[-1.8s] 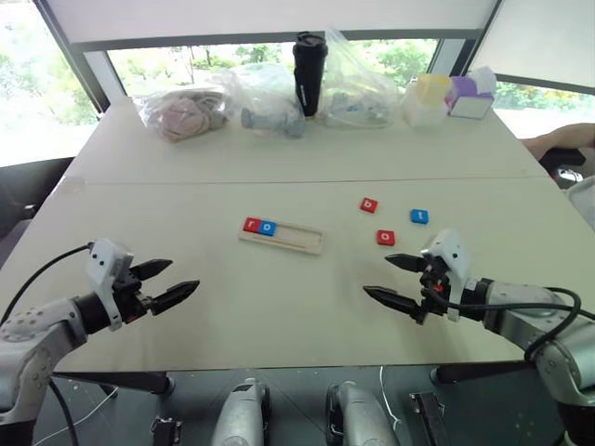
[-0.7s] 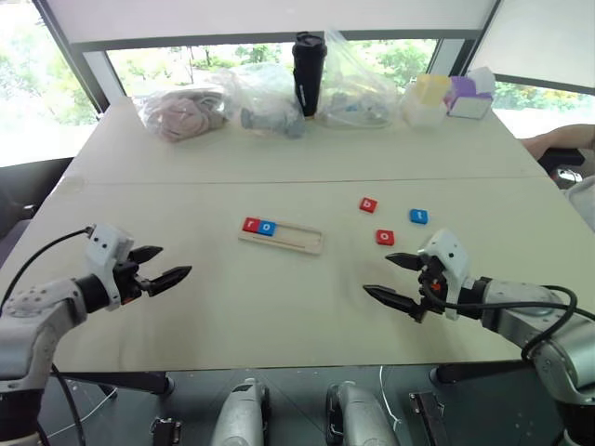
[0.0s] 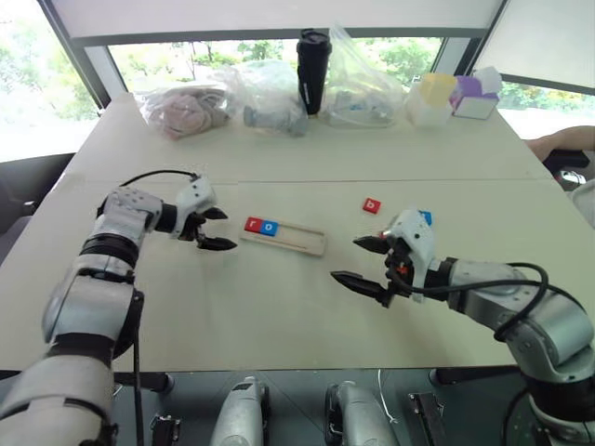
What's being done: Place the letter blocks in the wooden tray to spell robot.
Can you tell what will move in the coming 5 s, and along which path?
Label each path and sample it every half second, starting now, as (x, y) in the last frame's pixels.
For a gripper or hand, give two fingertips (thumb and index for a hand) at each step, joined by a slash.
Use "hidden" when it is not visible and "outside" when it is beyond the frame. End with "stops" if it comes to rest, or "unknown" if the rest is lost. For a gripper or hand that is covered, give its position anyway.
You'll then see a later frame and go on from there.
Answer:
wooden tray: (284, 238) (291, 237) (297, 239) (302, 242) (308, 243) (312, 243) (315, 239) (319, 252) (309, 261) (306, 267) (304, 273)
red letter r block: (254, 225) (261, 223) (267, 228) (273, 232) (277, 235) (282, 235) (285, 234) (285, 246) (278, 252) (275, 258) (272, 265)
blue letter o block: (269, 228) (277, 227) (283, 231) (288, 235) (293, 237) (297, 237) (302, 234) (303, 246) (295, 255) (292, 261) (289, 267)
left gripper: (229, 217)/(237, 245) (253, 216)/(260, 245) (256, 223)/(260, 253) (259, 229)/(260, 260) (261, 227)/(263, 258) (283, 221)/(284, 252) (289, 228)/(290, 251) (291, 239)/(289, 263) (284, 244)/(281, 271) (280, 249)/(278, 280) (276, 254)/(276, 288)
right gripper: (352, 241)/(330, 273) (373, 259)/(342, 288) (373, 257)/(341, 284) (373, 255)/(341, 280) (371, 255)/(338, 279) (377, 266)/(340, 287) (380, 265)/(343, 285) (379, 250)/(345, 270) (380, 247)/(348, 269) (377, 249)/(344, 269) (373, 250)/(341, 270)

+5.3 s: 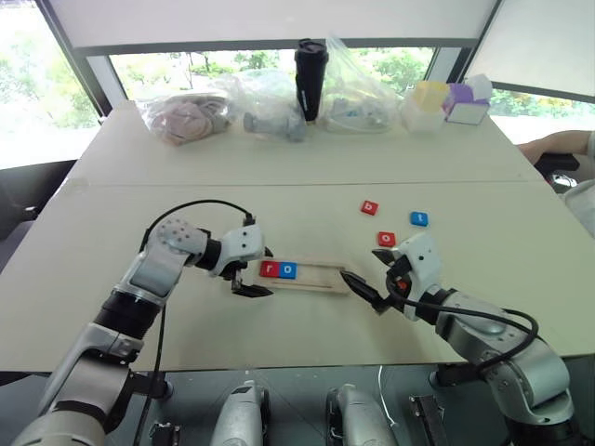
red letter b block: (369, 208) (372, 207) (369, 206) (366, 206) (361, 205) (357, 203) (359, 202) (392, 228) (380, 274) (384, 279) (386, 281)
red letter o block: (386, 240) (389, 240) (386, 238) (384, 238) (378, 236) (374, 235) (374, 235) (380, 236) stops
left gripper: (273, 256)/(274, 294) (246, 217)/(256, 252) (231, 211)/(252, 236) (233, 222)/(251, 256) (238, 228)/(256, 263) (242, 235)/(261, 269) (245, 233)/(265, 269) (246, 242)/(262, 282) (250, 249)/(261, 291) (248, 250)/(259, 291) (245, 251)/(255, 291)
right gripper: (371, 251)/(339, 270) (391, 231)/(359, 247) (417, 200)/(384, 205) (402, 190)/(371, 190) (381, 192)/(350, 195) (369, 197)/(335, 202) (366, 199)/(351, 201) (402, 226)/(386, 233) (389, 272)/(371, 278) (396, 278)/(368, 281) (409, 244)/(376, 263)

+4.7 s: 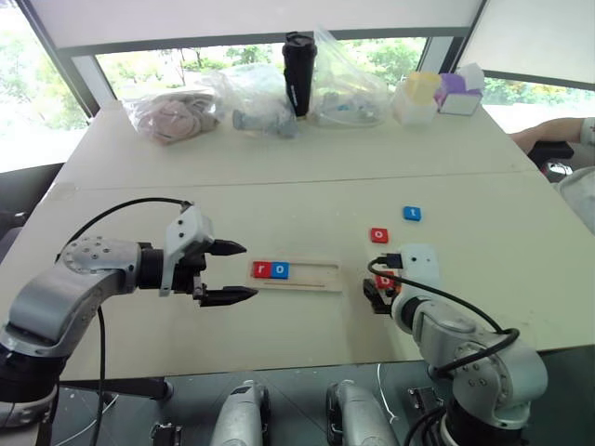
red letter b block: (385, 280) (387, 282) (386, 279) (381, 274) (377, 269) (330, 243) (306, 262) (298, 269) stops
left gripper: (247, 250)/(258, 291) (244, 252)/(252, 292) (245, 262)/(249, 307) (243, 263)/(248, 308) (241, 264)/(247, 308) (228, 258)/(237, 299) (226, 259)/(236, 301) (227, 260)/(238, 302) (229, 259)/(240, 300) stops
right gripper: (400, 277)/(364, 281) (415, 222)/(383, 252) (396, 266)/(390, 305) (388, 262)/(384, 292) (379, 259)/(377, 279) (334, 234)/(329, 252) (309, 252)/(305, 271) (302, 259)/(298, 278) (301, 258)/(297, 277) (301, 258)/(297, 278) (301, 247)/(296, 274)

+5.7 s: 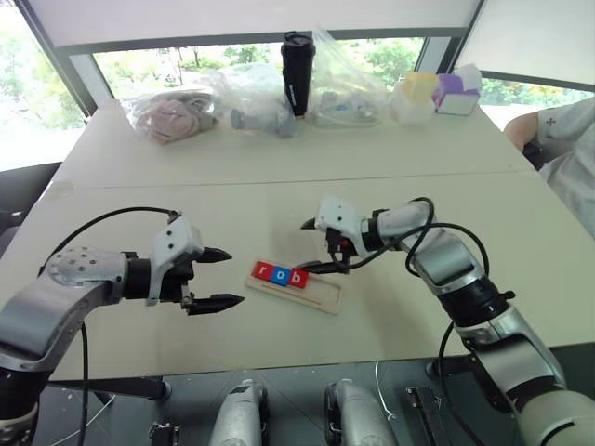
red letter o block: hidden hidden (377, 235) hidden (376, 235) (377, 235) (377, 232) (394, 259) (386, 280) (384, 285) (387, 285)
left gripper: (232, 257)/(244, 298) (232, 254)/(244, 295) (233, 254)/(245, 295) (233, 253)/(246, 294) (240, 254)/(250, 296) (245, 255)/(256, 298) (246, 258)/(258, 300) (251, 258)/(262, 300) (253, 257)/(261, 299) stops
right gripper: (300, 228)/(295, 268) (316, 233)/(309, 270) (310, 236)/(303, 273) (308, 231)/(302, 269) (381, 203)/(358, 227) (394, 223)/(364, 232) (386, 230)/(368, 233) (402, 257)/(385, 263) (394, 277)/(377, 282) (403, 276)/(381, 297) (409, 273)/(404, 318)

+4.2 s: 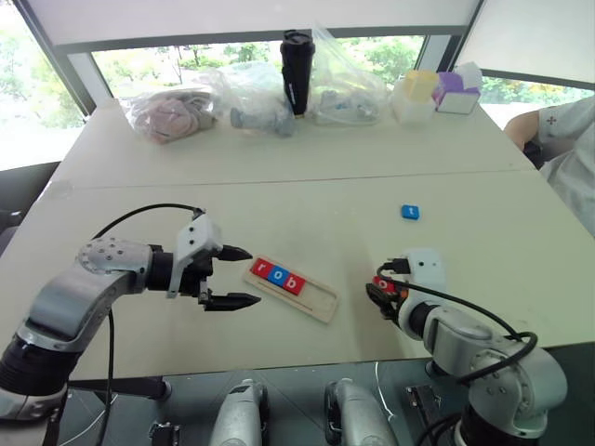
red letter o block: (383, 284) (385, 285) (388, 286) (389, 288) (362, 265) (333, 265) (317, 287) (314, 292) stops
smartphone: hidden hidden hidden hidden hidden hidden (499, 110) (514, 95) (547, 101) (574, 138) (577, 147)
right gripper: (399, 278)/(366, 284) (405, 275)/(390, 305) (402, 269)/(398, 313) (391, 271)/(390, 301) (367, 257)/(361, 275) (341, 258)/(331, 275) (327, 281)/(314, 298) (324, 285)/(311, 302) (325, 284)/(310, 303) (328, 274)/(305, 302) (328, 270)/(309, 297)
hand on the left: outside outside outside (507, 117)/(503, 123) outside outside (509, 117)/(503, 120) (520, 106)/(507, 103) (552, 109)/(536, 101) (570, 140)/(557, 142) (572, 149)/(560, 151)
hand on the right: outside outside outside outside outside outside outside outside (585, 183)/(571, 192) (583, 141)/(561, 146) (582, 153)/(564, 154)

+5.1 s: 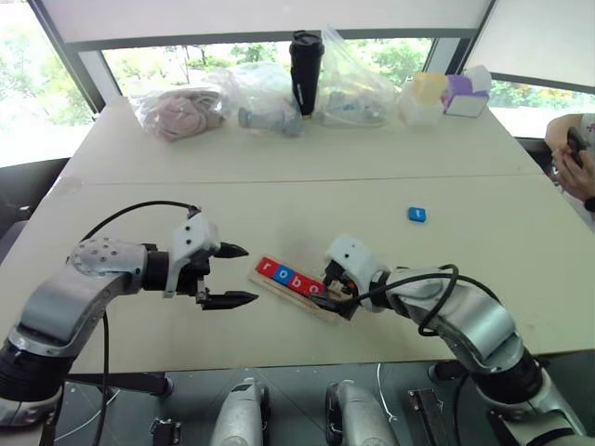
blue letter t block: (416, 215) hidden hidden hidden hidden (403, 267) (386, 274) (377, 282) stops
smartphone: (577, 147) (571, 143) (570, 143) (569, 144) (567, 143) (568, 144) (568, 144) (573, 145) (569, 147) stops
right gripper: (328, 268)/(308, 295) (428, 193)/(392, 204) (423, 199)/(396, 206) (419, 204)/(399, 207) (430, 205)/(414, 208) (418, 238)/(398, 241) (396, 266)/(371, 266) (399, 249)/(371, 264) (399, 256)/(376, 288) (388, 267)/(370, 300) (382, 270)/(370, 292)
hand on the left: (572, 149)/(560, 151) (564, 145)/(551, 148) (563, 145)/(551, 148) (562, 145)/(550, 148) (560, 144)/(548, 147) (561, 145)/(548, 148) (561, 145)/(549, 148) (565, 146)/(553, 149) (562, 148)/(550, 152) stops
hand on the right: (582, 152)/(564, 154) (576, 149)/(559, 151) (576, 149)/(557, 152) (576, 150)/(556, 152) (574, 150)/(553, 152) (574, 151)/(554, 153) (575, 151)/(555, 154) (579, 152)/(559, 154) (575, 153)/(556, 155) stops

